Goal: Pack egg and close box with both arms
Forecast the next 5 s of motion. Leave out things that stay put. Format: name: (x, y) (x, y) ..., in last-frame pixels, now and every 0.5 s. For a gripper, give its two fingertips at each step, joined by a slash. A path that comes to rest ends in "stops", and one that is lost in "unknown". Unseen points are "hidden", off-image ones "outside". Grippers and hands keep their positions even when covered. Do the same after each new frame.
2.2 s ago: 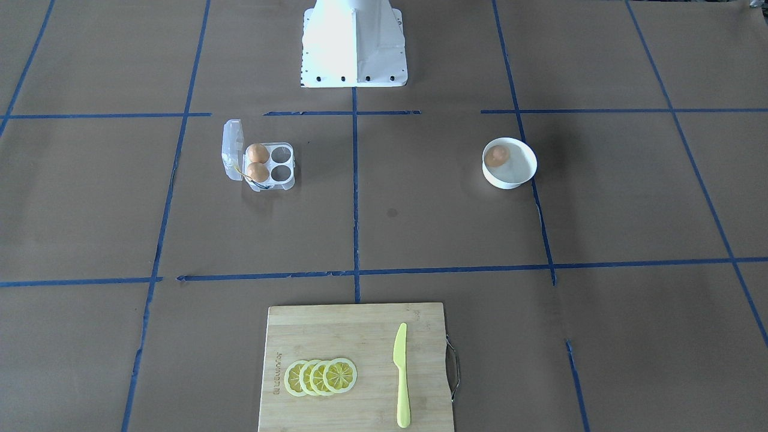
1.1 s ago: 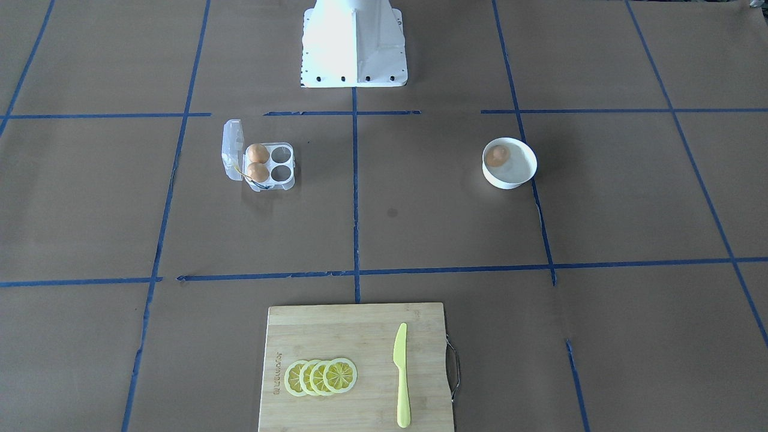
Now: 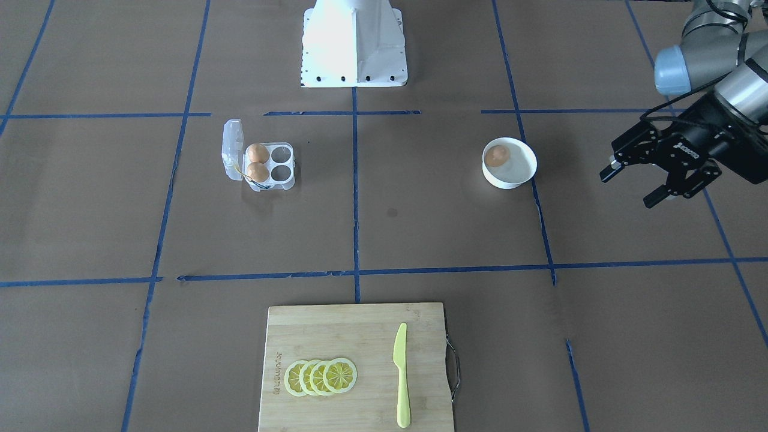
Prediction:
brown egg: (497, 156) (497, 156) (497, 156) (497, 156) (497, 156) (499, 156) (498, 154) (496, 151) (498, 150) (503, 149) (474, 151)
robot's left gripper: (643, 204)/(602, 180) (579, 173)/(542, 159) (554, 165)/(518, 161) (529, 165)/(497, 164) (528, 165)/(495, 166) (521, 161)/(489, 161) (517, 158)/(486, 158) (513, 156)/(483, 156) (506, 154)/(481, 153) (512, 152)/(487, 152) (494, 155)/(467, 155)

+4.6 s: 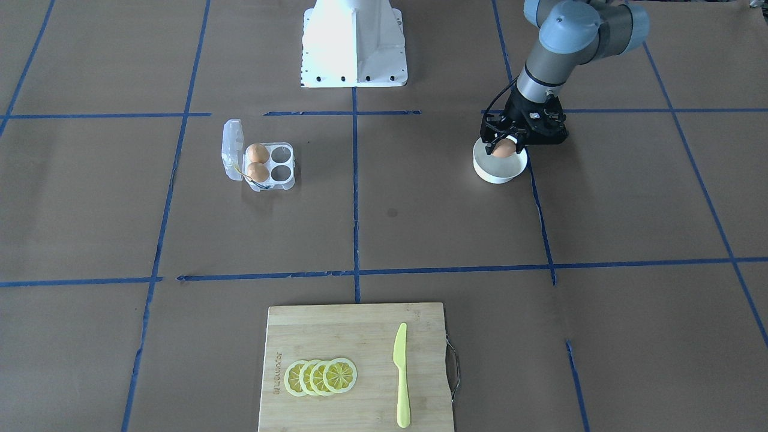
brown egg: (504, 149) (470, 151) (394, 153) (312, 155) (294, 156) (279, 158) (277, 163) (279, 169) stops
robot's left gripper: (514, 152)/(488, 153) (486, 155)/(458, 155) (393, 154)/(368, 149) (323, 159)/(299, 151) (293, 172)/(269, 164) (285, 167)/(261, 158) (287, 166)/(257, 156) (296, 176)/(259, 161) (338, 184)/(297, 168) (426, 179)/(380, 163) (508, 195)/(454, 178)
robot's right gripper: outside outside outside outside outside outside outside outside outside (42, 182)/(5, 185) (116, 165)/(112, 166)

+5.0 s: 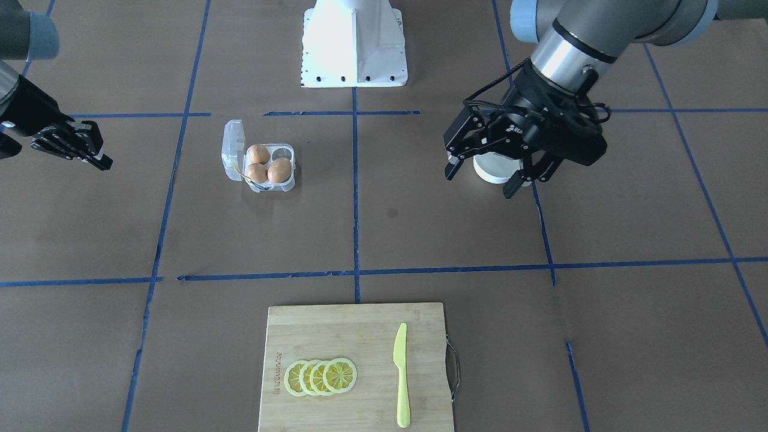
robot's left gripper: (503, 194)/(450, 176) (555, 206)/(500, 188) (574, 211)/(518, 193) (587, 213)/(533, 195) (664, 226)/(608, 207) (744, 227)/(685, 210) outside outside outside outside outside
robot's right gripper: (111, 166)/(106, 167) (184, 156)/(184, 156) (246, 143)/(246, 143) (318, 133)/(316, 134) (331, 133)/(300, 143) (252, 171)/(203, 176) (93, 198)/(30, 208) outside outside outside outside

